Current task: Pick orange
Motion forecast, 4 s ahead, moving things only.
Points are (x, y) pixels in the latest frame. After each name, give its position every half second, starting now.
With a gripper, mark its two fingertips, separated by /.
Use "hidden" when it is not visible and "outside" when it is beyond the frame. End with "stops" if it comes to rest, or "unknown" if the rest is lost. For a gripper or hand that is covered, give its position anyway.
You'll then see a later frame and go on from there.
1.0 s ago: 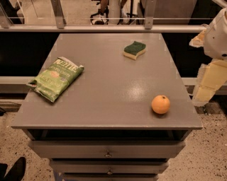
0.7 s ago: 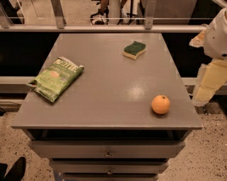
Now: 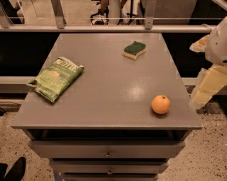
orange: (161, 105) (161, 105) (161, 105) (161, 105) (161, 105) (161, 104) (163, 102) (169, 94) (179, 79)
robot gripper: (194, 106)/(190, 48) (184, 115)/(188, 64) (175, 117)/(182, 71) (168, 118)/(176, 75) (164, 122)/(173, 80) (156, 115)/(162, 92) (157, 109)/(161, 94) (162, 101)/(167, 86) (173, 86)/(178, 70)

